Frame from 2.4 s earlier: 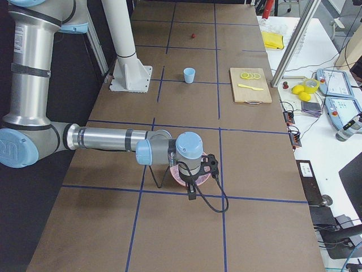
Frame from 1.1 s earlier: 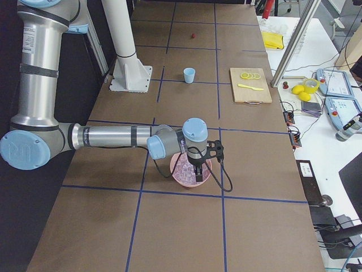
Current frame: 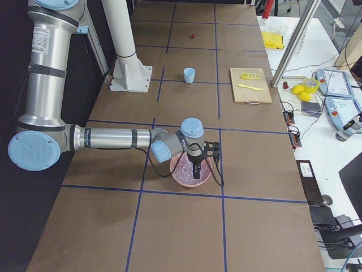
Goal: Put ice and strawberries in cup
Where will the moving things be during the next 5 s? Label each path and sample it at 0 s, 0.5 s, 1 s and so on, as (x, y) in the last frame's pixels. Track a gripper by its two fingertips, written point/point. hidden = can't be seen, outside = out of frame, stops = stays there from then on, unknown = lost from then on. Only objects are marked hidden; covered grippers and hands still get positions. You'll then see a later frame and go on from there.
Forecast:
clear ice cube: (193, 178) (193, 178) (193, 178) (194, 176) (196, 171) (198, 167) (206, 139) (213, 110) (202, 83) (194, 71) hidden
robot's right gripper: (199, 161)/(198, 177) (197, 163)/(197, 178) (196, 164)/(195, 178) (195, 165)/(194, 177) (194, 169)/(194, 174) (200, 161)/(200, 165) (212, 134)/(213, 139) (211, 107)/(212, 111) (201, 80)/(202, 83) (193, 66)/(194, 69) (190, 69)/(190, 71)

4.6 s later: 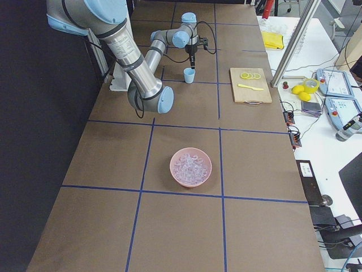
robot's right gripper: (193, 66)/(193, 69) (189, 69)/(189, 71) (188, 65)/(189, 72) (194, 65)/(195, 73) (203, 83)/(206, 92) (207, 115)/(213, 127) (199, 137)/(208, 151) (195, 151)/(203, 165) (191, 152)/(199, 166) (187, 153)/(194, 168) (186, 155)/(192, 166)

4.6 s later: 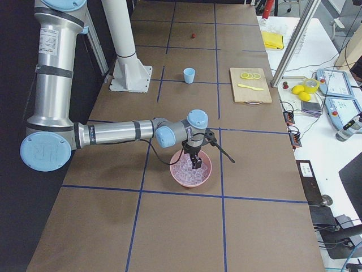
clear ice cube: (196, 168) (198, 163) (200, 159) (203, 150) (211, 127) (207, 105) (201, 86) hidden hidden hidden hidden
robot's right gripper: (186, 154)/(194, 167) (186, 156)/(192, 165) (189, 157)/(191, 160) (200, 147)/(202, 151) (210, 125)/(211, 128) (206, 100)/(207, 103) (199, 81)/(199, 83) (190, 70)/(190, 73) (190, 67)/(190, 69) (190, 66)/(190, 69) (191, 61)/(191, 69)

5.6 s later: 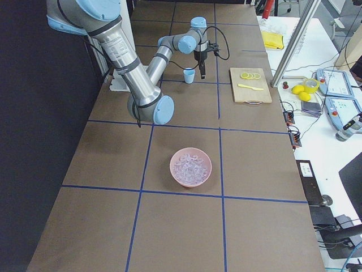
clear ice cube: (187, 177) (187, 177) (187, 177) (187, 177) (187, 177) (187, 177) (187, 177) (187, 176) (188, 173) (192, 163) (197, 152)
robot's right gripper: (201, 69)/(203, 78) (207, 94)/(212, 104) (202, 127)/(210, 141) (195, 147)/(202, 162) (189, 155)/(194, 170) (182, 161)/(186, 175) (181, 164)/(185, 177) (181, 164)/(185, 176) (182, 166)/(184, 173) (184, 165)/(185, 169) (194, 148)/(195, 152)

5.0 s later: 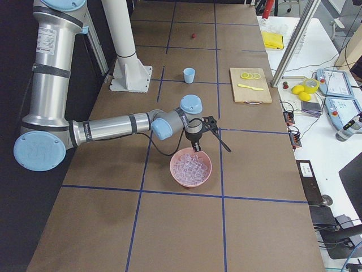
clear ice cube: (197, 151) (199, 126) (201, 100) (202, 78) (195, 70) hidden hidden hidden hidden hidden hidden
robot's left gripper: outside outside outside outside outside outside outside outside outside outside (208, 9)/(204, 13)
robot's right gripper: (195, 147)/(196, 151) (208, 122)/(209, 126) (207, 95)/(208, 98) (201, 72)/(202, 75) (194, 64)/(195, 66) (189, 66)/(190, 68) (188, 62)/(189, 69) (199, 60)/(200, 68) (216, 72)/(219, 83) (226, 106)/(234, 119) (210, 150)/(220, 167)

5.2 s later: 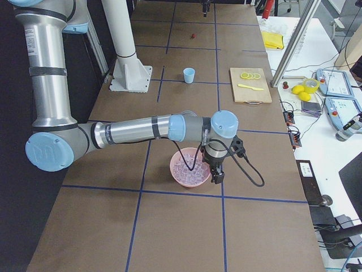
red strawberry: (193, 36) (193, 36) (193, 36) (193, 36) (193, 36) (193, 36) (193, 34) (192, 30) (193, 28) (192, 36) (191, 48)
robot's left gripper: (208, 13)/(205, 18) (204, 22)/(202, 28) (201, 29)/(200, 34) (197, 32)/(196, 37) (195, 33)/(194, 38) (194, 36)/(194, 38) (194, 35)/(194, 37) (194, 32)/(193, 33) (193, 26)/(193, 28) (195, 34)/(194, 36) (192, 51)/(192, 53)
robot's right gripper: (205, 162)/(213, 180) (194, 176)/(199, 197) (193, 178)/(197, 198) (192, 178)/(196, 199) stops

